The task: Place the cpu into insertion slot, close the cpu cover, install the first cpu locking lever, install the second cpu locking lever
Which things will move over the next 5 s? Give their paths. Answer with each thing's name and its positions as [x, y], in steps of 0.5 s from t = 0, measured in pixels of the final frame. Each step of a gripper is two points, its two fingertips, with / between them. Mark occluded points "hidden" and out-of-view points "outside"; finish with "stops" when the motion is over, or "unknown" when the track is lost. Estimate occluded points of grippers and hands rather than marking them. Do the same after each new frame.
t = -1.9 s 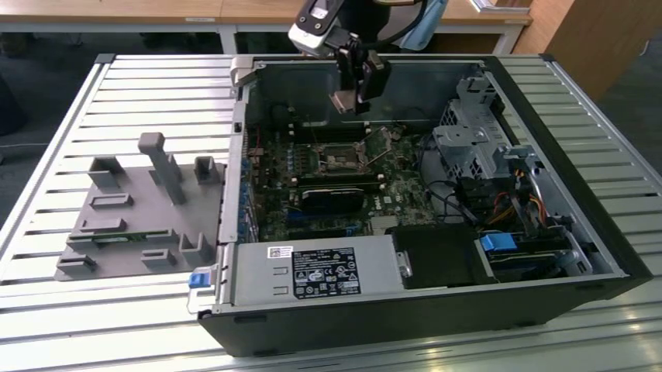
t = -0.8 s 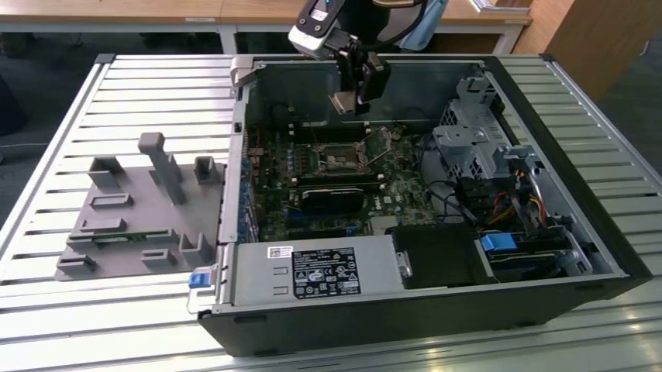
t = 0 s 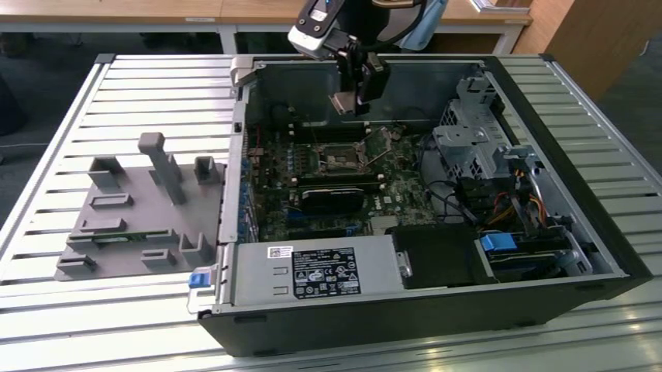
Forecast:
square silver CPU: [346, 102] [346, 103] [346, 103] [347, 104] [347, 105] [348, 106] [348, 109] [348, 111] [348, 113] stops
gripper: [363, 134]/[349, 114] [362, 134]/[350, 114] [362, 134]/[350, 114] [362, 135]/[350, 115] [362, 136]/[351, 116] [361, 138]/[352, 117] [360, 142]/[354, 120] [359, 144]/[354, 123] [360, 146]/[355, 125] stops

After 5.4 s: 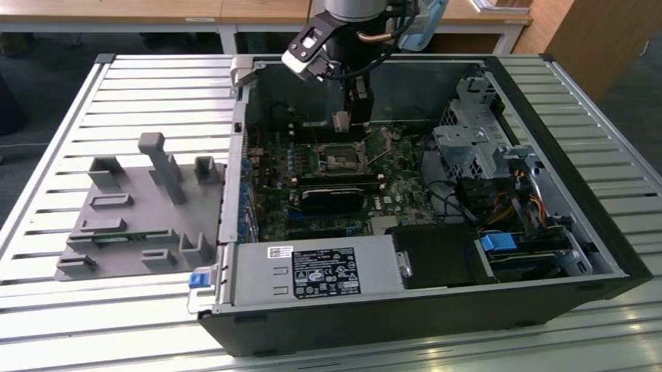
square silver CPU: [348, 121] [347, 123] [346, 126] [346, 129] [345, 132] [345, 135] [344, 138] [343, 141] [343, 143] [342, 146] [342, 149]
gripper: [359, 152]/[353, 131] [359, 154]/[353, 134] [358, 156]/[352, 137] [357, 159]/[351, 139] [356, 162]/[351, 143] [356, 166]/[350, 146] [355, 168]/[350, 148] [355, 171]/[349, 151] [355, 173]/[349, 154] stops

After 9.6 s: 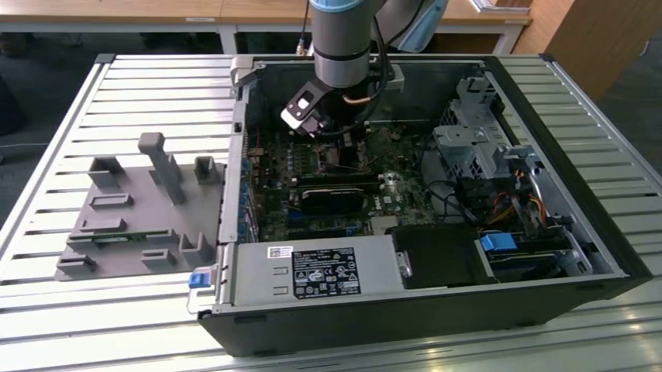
gripper: [350, 185]/[346, 166] [350, 185]/[346, 166] [350, 185]/[346, 166] [351, 186]/[346, 164] [351, 186]/[346, 164] [351, 184]/[346, 163] [351, 182]/[346, 161] [350, 179]/[347, 163] [349, 173]/[348, 167] stops

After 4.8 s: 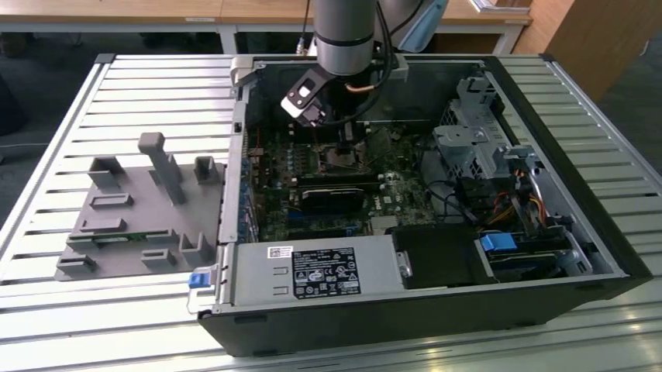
gripper: [348, 169]/[348, 169] [348, 168]/[348, 168] [348, 167]/[348, 167] [348, 166]/[348, 166] [349, 165]/[348, 164] [349, 163]/[349, 163] [349, 159]/[349, 158] [349, 149]/[349, 149] [351, 143]/[351, 143] [358, 142]/[358, 142] [361, 143]/[361, 143]

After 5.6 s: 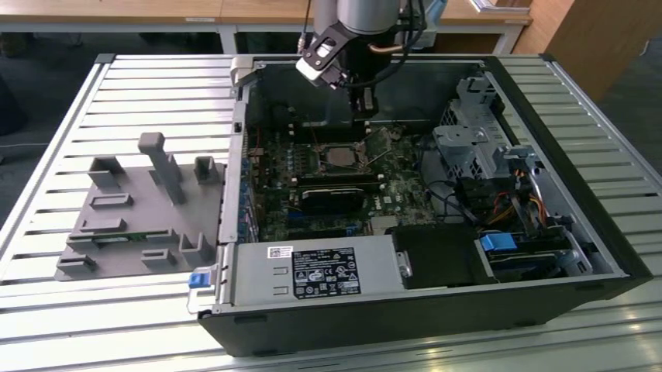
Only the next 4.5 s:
gripper: [361, 144]/[361, 144] [367, 144]/[367, 144] [372, 145]/[372, 144] [374, 145]/[374, 145] [382, 145]/[381, 145] [387, 145]/[387, 145] [391, 145]/[390, 144] [393, 145]/[393, 145] [395, 145]/[395, 145] [400, 145]/[400, 145]

